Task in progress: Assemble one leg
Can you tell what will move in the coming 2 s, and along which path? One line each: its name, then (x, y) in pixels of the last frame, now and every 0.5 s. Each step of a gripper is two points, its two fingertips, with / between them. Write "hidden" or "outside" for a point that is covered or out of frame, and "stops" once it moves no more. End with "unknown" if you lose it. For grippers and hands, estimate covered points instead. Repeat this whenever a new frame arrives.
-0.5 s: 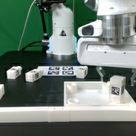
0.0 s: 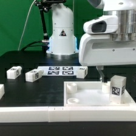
gripper: (107, 82)/(133, 80) (110, 85)/(129, 79) (110, 86)/(128, 80) (115, 84)/(124, 82) (113, 83)/(124, 83)

